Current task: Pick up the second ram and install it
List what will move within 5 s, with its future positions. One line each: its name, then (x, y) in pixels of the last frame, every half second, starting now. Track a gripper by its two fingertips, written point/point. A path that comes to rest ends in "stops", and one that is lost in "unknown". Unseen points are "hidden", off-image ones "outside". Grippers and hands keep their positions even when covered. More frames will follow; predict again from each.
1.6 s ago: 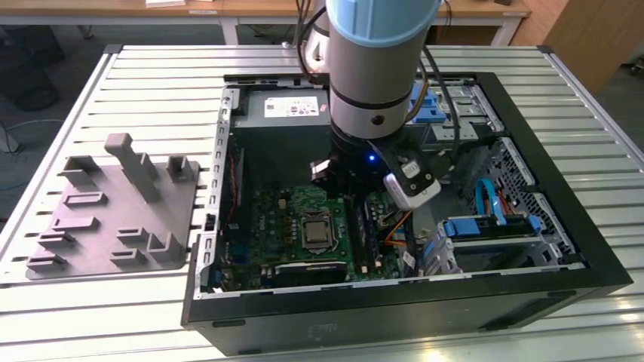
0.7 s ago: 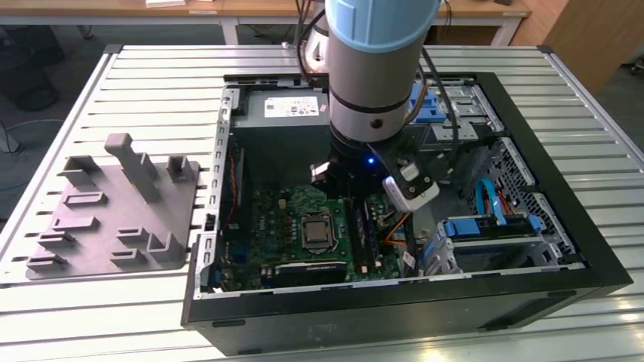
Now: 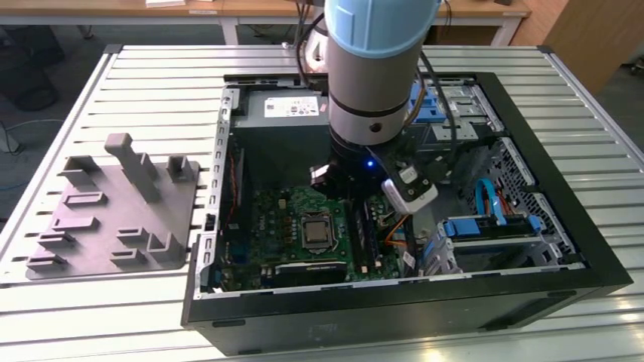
gripper: (360, 209)/(357, 210) (360, 213)/(357, 214) (361, 220)/(358, 220) (361, 222)/(358, 222) stops

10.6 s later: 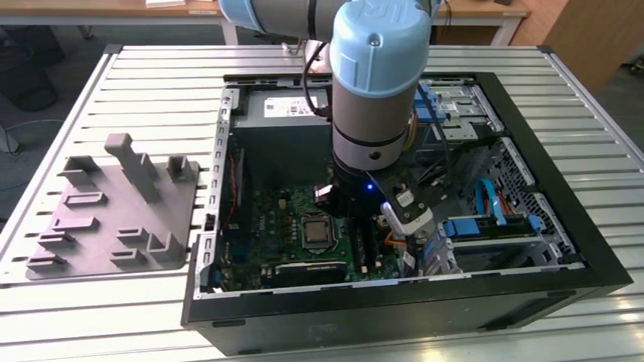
gripper: (362, 226)/(359, 226) (364, 225)/(357, 226) (366, 218)/(359, 219) (365, 210)/(362, 211) (365, 208)/(364, 208) (365, 208)/(364, 208) (365, 208)/(364, 208) (364, 208)/(364, 208) (364, 204)/(364, 204) (362, 200)/(362, 200) (360, 196)/(360, 196)

